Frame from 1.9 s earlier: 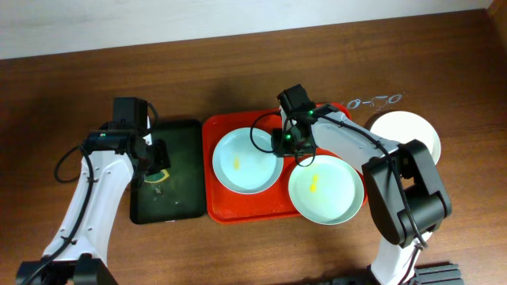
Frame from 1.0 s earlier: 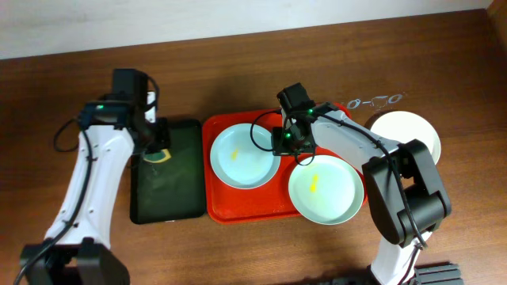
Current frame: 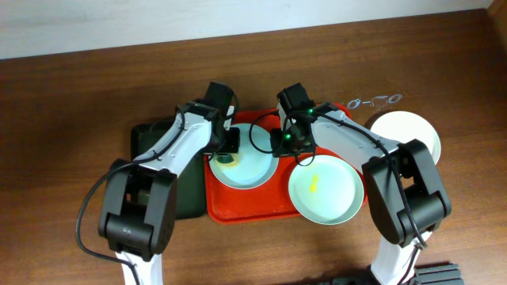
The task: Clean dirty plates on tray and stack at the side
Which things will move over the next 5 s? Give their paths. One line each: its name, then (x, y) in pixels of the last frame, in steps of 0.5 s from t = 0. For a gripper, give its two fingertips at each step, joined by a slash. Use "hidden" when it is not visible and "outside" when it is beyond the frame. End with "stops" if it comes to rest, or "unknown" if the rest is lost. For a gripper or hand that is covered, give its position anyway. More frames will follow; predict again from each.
green and yellow sponge: (227, 157) (226, 147) (224, 146) (223, 147) (230, 167) (169, 165) (162, 178) stops
light blue plate: (243, 156) (243, 156) (243, 156) (243, 157) (244, 158) (243, 158) (240, 157) (225, 154) (210, 151) (181, 139) (179, 120)
robot's left gripper: (229, 150)/(229, 150) (241, 142)/(241, 142) (229, 150)/(229, 150) (227, 140)/(227, 140) (246, 155)/(246, 155) (169, 164)/(169, 164) (144, 155)/(170, 150) (99, 125)/(141, 111) stops
robot's right gripper: (277, 151)/(277, 151) (277, 151)/(277, 151) (277, 151)/(277, 151) (277, 151)/(277, 151) (276, 151)/(276, 151) (276, 151)/(277, 151) (271, 152)/(283, 151) (278, 154)/(278, 154) (258, 142)/(259, 142) (213, 133)/(213, 133) (212, 112)/(213, 112)

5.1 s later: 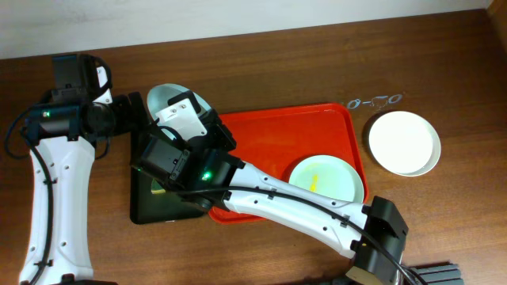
light blue plate: (181, 116) (179, 113) (193, 123) (274, 97) (395, 116) (421, 140) (405, 143) stops
light green plate: (326, 190) (326, 190) (326, 190) (326, 190) (326, 190) (326, 190) (326, 190) (326, 190) (326, 190) (323, 190) (309, 185)
robot's right gripper: (213, 112)/(213, 112) (212, 111)/(212, 110) (229, 113)/(229, 113) (309, 99)/(310, 99) (437, 131)/(437, 131) (455, 164)/(456, 164) (426, 153)/(453, 182) (359, 151)/(400, 165) (338, 179)/(378, 185) (343, 197)/(367, 202) (333, 192)/(333, 192)

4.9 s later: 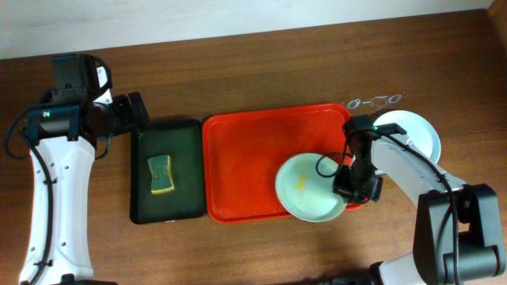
light green plate: (313, 188) (293, 173) (276, 161) (277, 162) (277, 162) (277, 162) (279, 158) (281, 153) (284, 148) stops
robot's left gripper: (99, 125)/(141, 112) (99, 125)/(141, 112) (99, 125)/(141, 112) (99, 125)/(141, 112) (99, 125)/(141, 112) (99, 125)/(141, 112) (99, 125)/(141, 112) (99, 125)/(141, 112) (99, 125)/(141, 112) (112, 134)/(152, 120) (152, 170)/(179, 164)
robot's right gripper: (346, 201)/(346, 201) (309, 175)/(309, 175) (308, 173)/(310, 174) (299, 154)/(329, 169) (311, 146)/(320, 152) (312, 161)/(322, 168) (306, 163)/(317, 170) (310, 167)/(315, 170) (314, 167)/(314, 167) stops

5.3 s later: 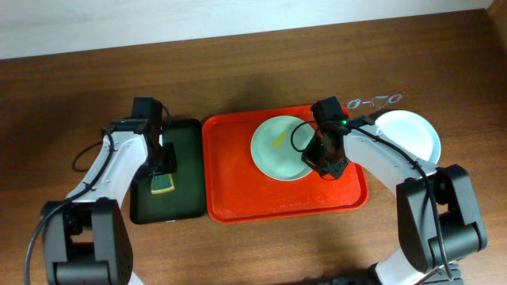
green and yellow sponge: (161, 174) (160, 175) (156, 159) (157, 164) (165, 161) (196, 158) (231, 160) (235, 163) (240, 166) (239, 168) (234, 171)
light green plate: (285, 148) (285, 148) (284, 149) (278, 153) (269, 161) (258, 169) (256, 171) stops
robot's left gripper: (152, 172)/(169, 169) (162, 174)/(162, 174) (155, 150)/(155, 150) (155, 154)/(155, 154) (157, 153)/(157, 153) (194, 147)/(194, 147) (237, 155)/(237, 155) (257, 168)/(257, 168) (241, 152)/(241, 152) (255, 167)/(255, 167) (236, 154)/(236, 154)
robot's right gripper: (314, 168)/(314, 168) (314, 168)/(314, 168) (314, 168)/(314, 168) (305, 173)/(305, 173) (305, 178)/(305, 178) (291, 178)/(291, 178) stops

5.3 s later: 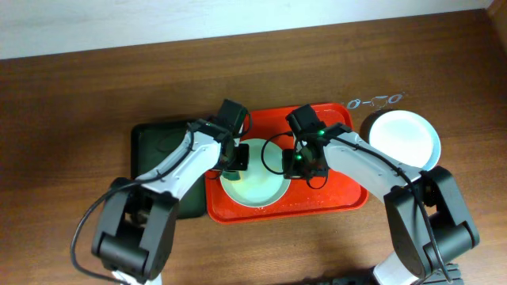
green and yellow sponge: (231, 172) (252, 176) (242, 166) (250, 177) (242, 179) (244, 185) (210, 176) (178, 173) (168, 180) stops
light green plate: (255, 173) (256, 173) (256, 173) (257, 175) (256, 175) (258, 177) (257, 177) (257, 177) (257, 176) (261, 172) (265, 167)
robot's left gripper: (236, 165)/(236, 165) (257, 170)/(257, 170) (248, 159)/(248, 159) (258, 173)/(258, 173) (248, 171)/(248, 171) (250, 180)/(250, 180) (216, 168)/(216, 168) (178, 164)/(178, 164) (165, 174)/(173, 173) (108, 132)/(151, 120) (108, 132)/(151, 120)

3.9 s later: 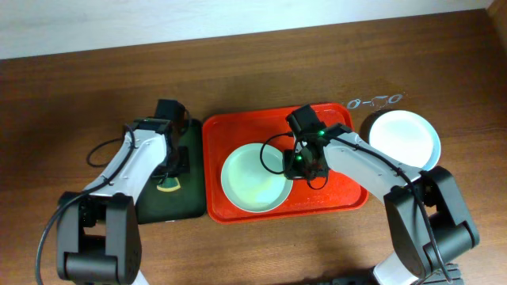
light green plate: (257, 177) (260, 173) (264, 168) (265, 154) (206, 161) (178, 157) (158, 163) (169, 158) (201, 142) (332, 122) (414, 142)
robot's left gripper: (168, 173)/(171, 173) (109, 130)/(153, 119) stops
robot's right gripper: (289, 174)/(293, 174) (284, 172)/(298, 172) (293, 174)/(293, 174) (299, 156)/(300, 156) (235, 158)/(235, 158) (211, 142)/(211, 142) (174, 147)/(174, 147) (183, 139)/(184, 139) (235, 125)/(236, 125) (367, 132)/(368, 132) (446, 163)/(447, 163)

